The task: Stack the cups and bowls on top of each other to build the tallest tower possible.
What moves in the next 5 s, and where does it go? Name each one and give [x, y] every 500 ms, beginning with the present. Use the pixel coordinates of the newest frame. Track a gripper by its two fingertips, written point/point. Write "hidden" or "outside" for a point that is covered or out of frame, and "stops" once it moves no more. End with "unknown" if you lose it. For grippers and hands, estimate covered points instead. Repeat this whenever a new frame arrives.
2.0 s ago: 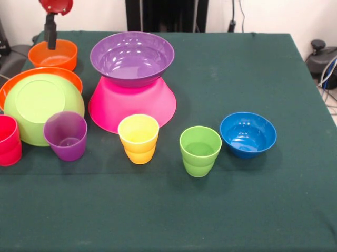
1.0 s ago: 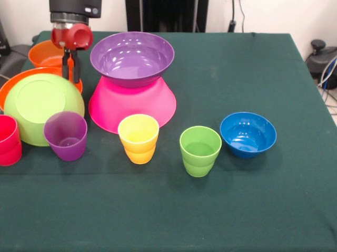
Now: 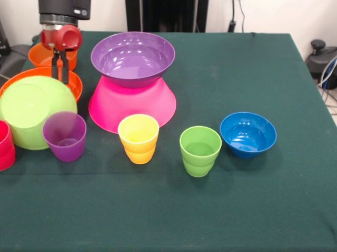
light green bowl: [37, 112] [22, 115] [23, 117] [24, 118] [24, 118] [24, 118] [24, 118] [24, 118] [24, 118] [24, 118] [21, 120]
red cup: [0, 145] [0, 151] [0, 152] [0, 152] [0, 152] [0, 152] [0, 152] [0, 152] [0, 152] [0, 152] [0, 156]
purple cup: [65, 137] [59, 138] stops
gripper: [65, 83]/[58, 81] [46, 81]/[40, 79] [47, 83]/[41, 81] [56, 85]/[50, 84] [70, 86]/[62, 84] [63, 76]/[56, 77] [45, 66]/[38, 68] [48, 74]/[42, 76] [62, 82]/[57, 85] [56, 82]/[52, 85] [40, 86]/[36, 89]

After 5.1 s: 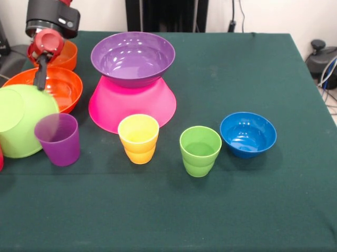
light green bowl: [20, 120] [18, 121] [9, 118] [8, 115] [7, 114] [5, 109] [13, 104] [21, 103] [17, 123] [13, 125] [13, 125]
gripper: [38, 89]/[34, 92] [42, 92]/[38, 95] [35, 90]/[35, 90] [33, 87]/[33, 87] [31, 85]/[31, 85] [23, 79]/[23, 79] [14, 69]/[14, 69] [10, 68]/[10, 68] [8, 65]/[8, 65] stops

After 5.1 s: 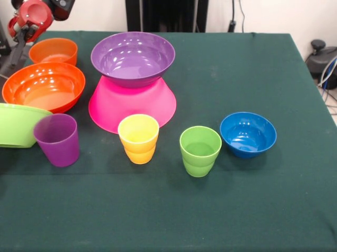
gripper: [10, 64]/[10, 64] [14, 62]/[8, 68] [16, 67]/[10, 72] [22, 80]/[16, 85] [32, 93]/[26, 97] [36, 98]/[29, 102] [32, 102]/[25, 106] [26, 106]/[20, 109] [24, 106]/[17, 110] [19, 104]/[12, 108] [1, 90]/outside

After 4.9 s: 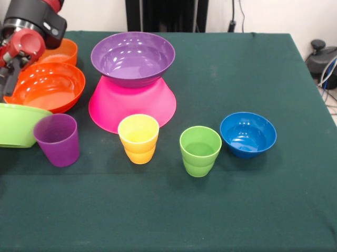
gripper: [6, 95]/outside outside outside outside [6, 89]/outside [9, 97]/[2, 104] [23, 109]/[17, 114] [21, 107]/[14, 113] [9, 99]/[2, 106] outside [13, 92]/[6, 99]

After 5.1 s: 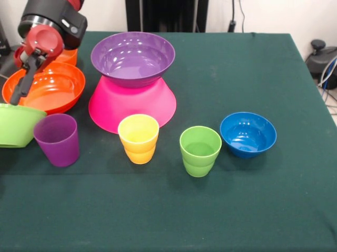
gripper: [18, 93]/[11, 99] [36, 101]/[30, 106] [38, 103]/[32, 107] [32, 95]/[26, 100] [25, 85]/[19, 91] [27, 89]/[22, 93] [38, 94]/[32, 99] [45, 95]/[39, 100] [41, 98]/[35, 103] [25, 104]/[19, 109] [20, 106]/[13, 111]

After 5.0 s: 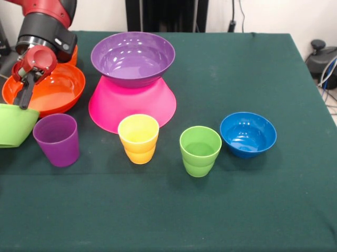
light green bowl: [2, 125] [2, 125] [0, 124] [1, 123] [7, 119] [4, 98] [1, 78] [3, 60] [7, 46] [17, 33] [26, 26]
gripper: [20, 106]/[13, 111] [20, 106]/[13, 111] [15, 106]/[15, 106] [6, 101]/[6, 101] [0, 88]/[0, 88] outside outside outside outside outside outside

